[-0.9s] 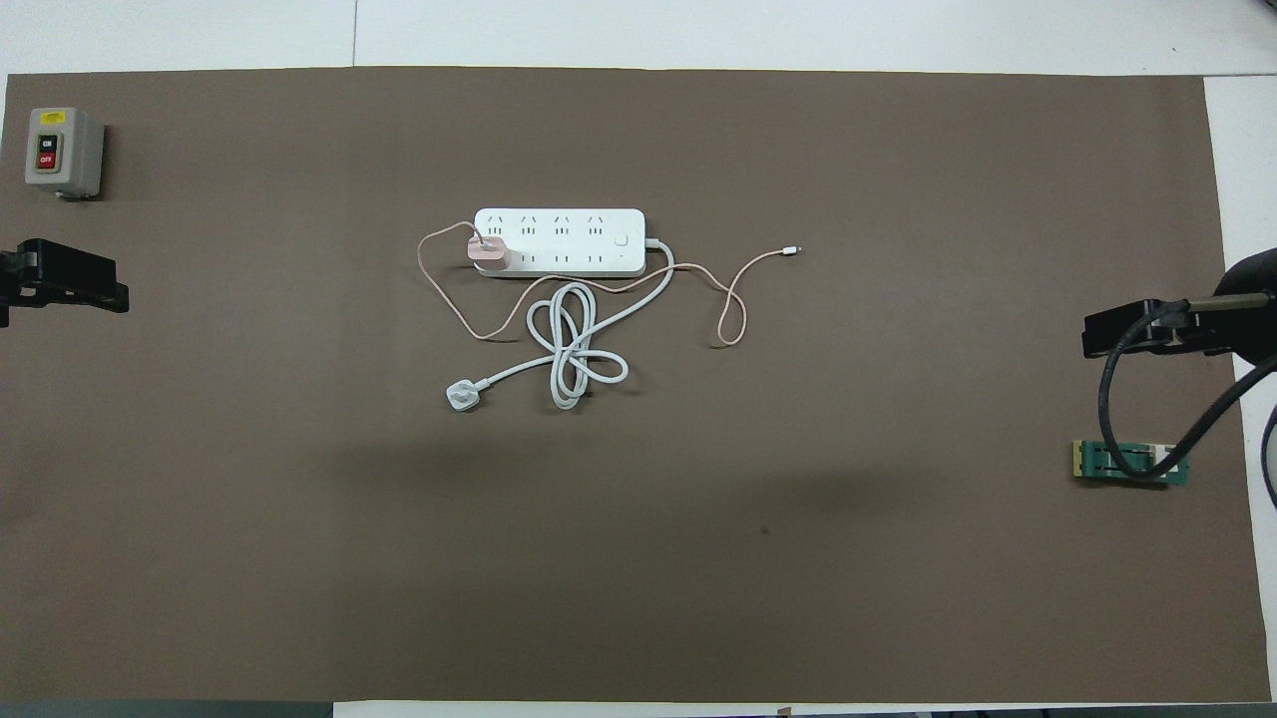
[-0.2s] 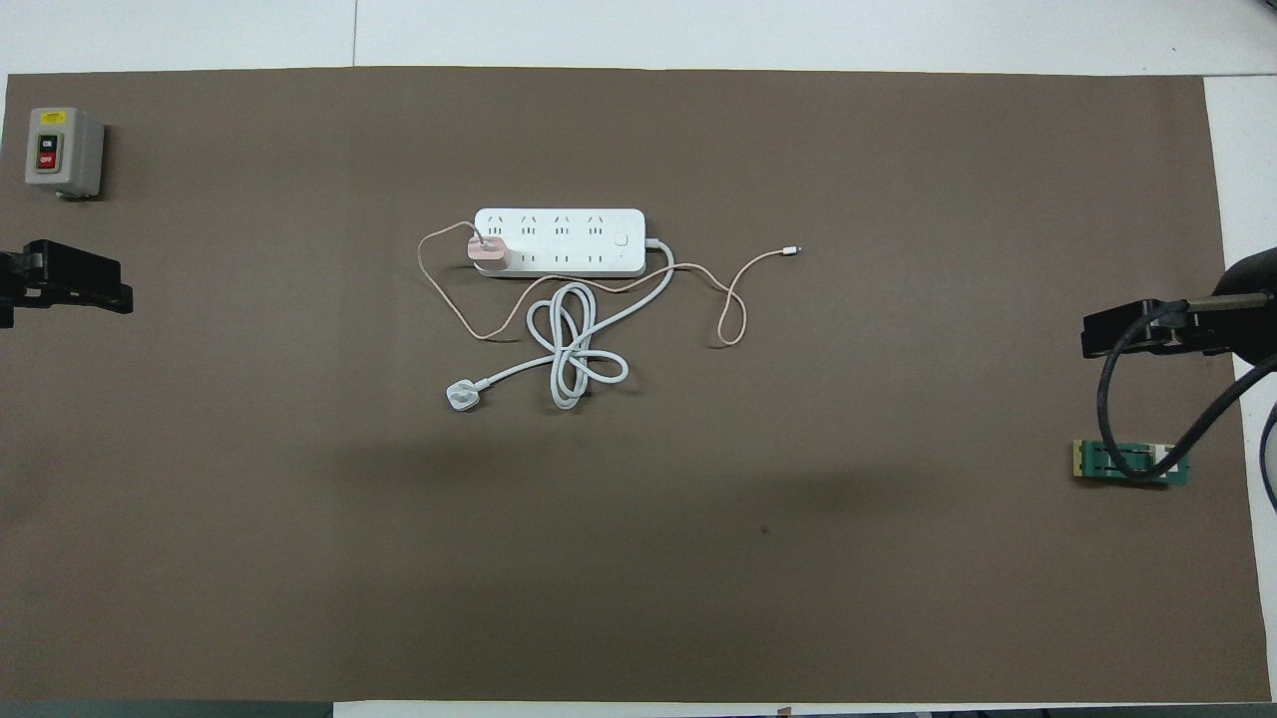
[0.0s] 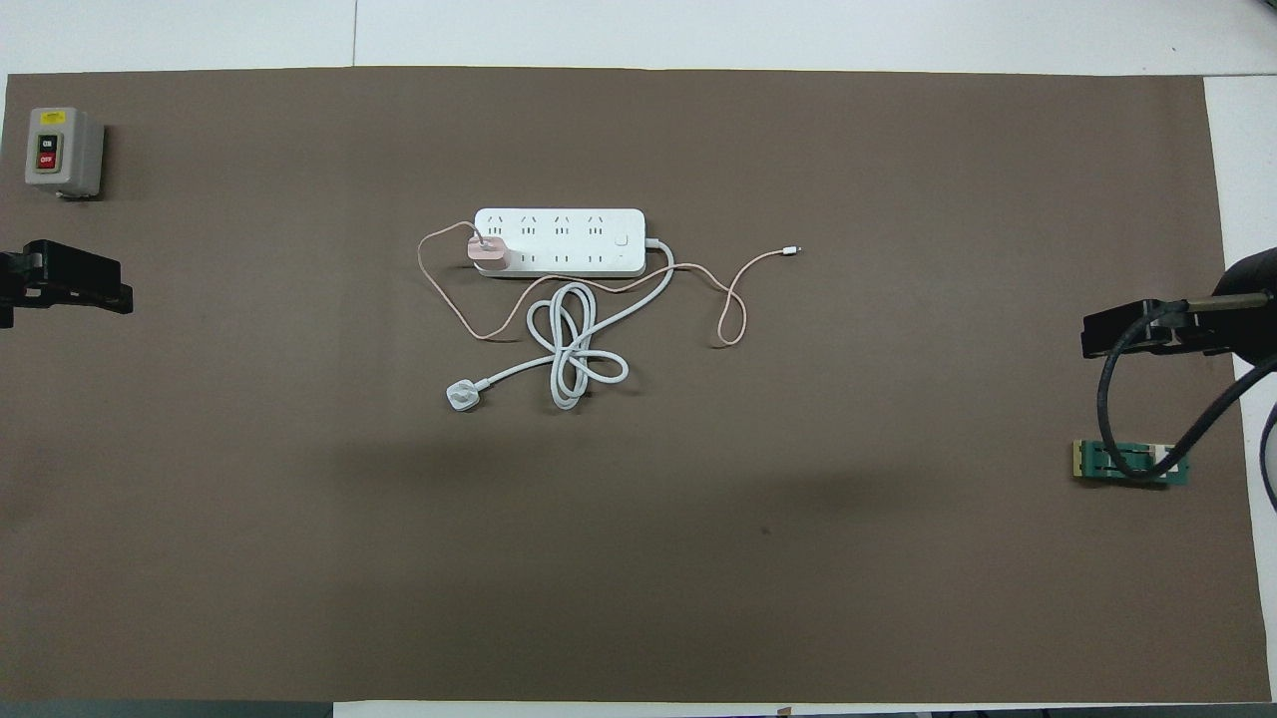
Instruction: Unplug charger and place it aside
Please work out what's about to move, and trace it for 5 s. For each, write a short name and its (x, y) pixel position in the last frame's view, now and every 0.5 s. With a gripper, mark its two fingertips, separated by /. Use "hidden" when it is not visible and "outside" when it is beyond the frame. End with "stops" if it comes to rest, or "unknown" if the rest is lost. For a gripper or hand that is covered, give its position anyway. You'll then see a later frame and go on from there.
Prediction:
robot's left gripper: (116, 297)/(2, 313) (167, 247)/(80, 310) (405, 197)/(378, 273) (472, 181)/(460, 252) (488, 212)/(475, 276) (484, 238)/(480, 260) stops
robot's right gripper: (1204, 340)/(1093, 345) (1148, 354)/(1044, 343) (903, 350)/(842, 286) (747, 313)/(727, 237) (659, 282)/(649, 215) (626, 262)/(618, 196) (614, 270)/(606, 205) (636, 264)/(626, 200) (613, 273)/(603, 208) stops

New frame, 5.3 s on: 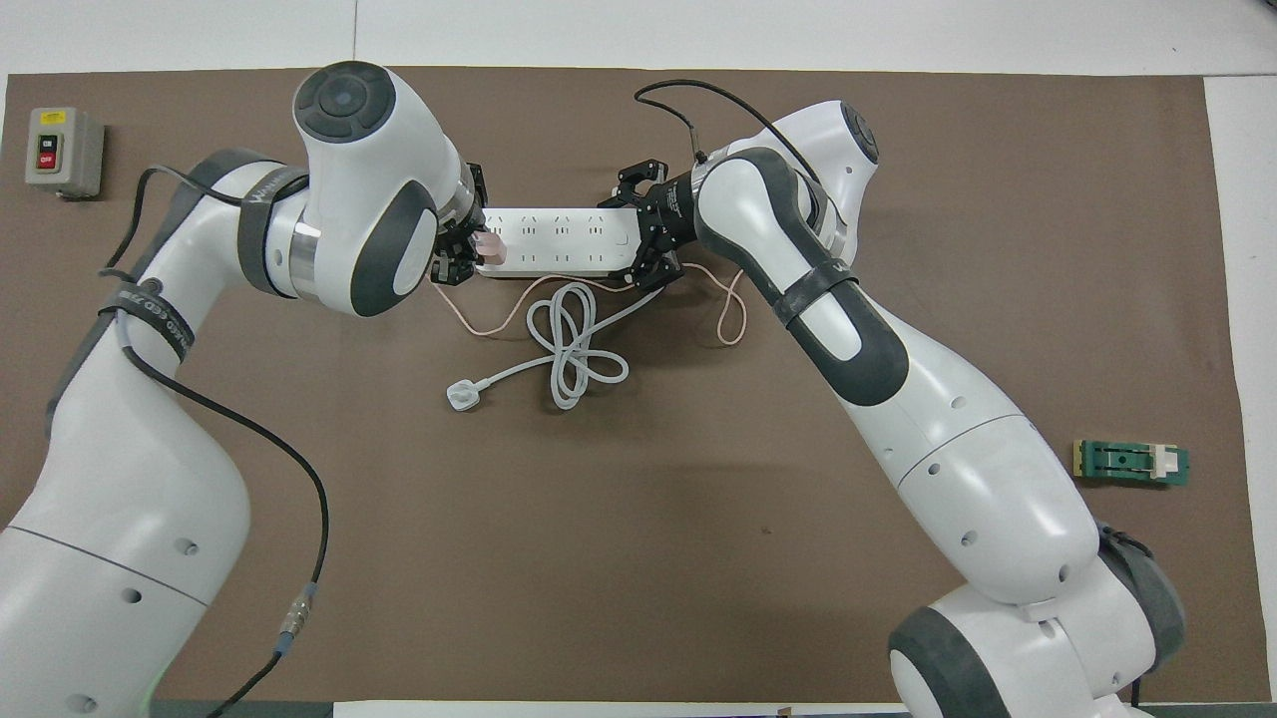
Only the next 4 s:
pink charger with cable: (483, 245) (301, 256) (146, 270) (163, 303) (181, 333) stops
robot's left gripper: (452, 212)/(448, 235) (281, 203)/(272, 229) (146, 259)/(130, 280) (174, 275)/(134, 323) (170, 253)/(102, 300) (114, 249)/(20, 275) (56, 286)/outside (93, 342)/outside (110, 343)/outside
robot's right gripper: (613, 274)/(603, 212) (613, 274)/(603, 212) (680, 251)/(662, 182) (878, 247)/(816, 176) (1128, 242)/(1026, 243) (1218, 274)/(1112, 288) (1217, 346)/(1110, 358) stops

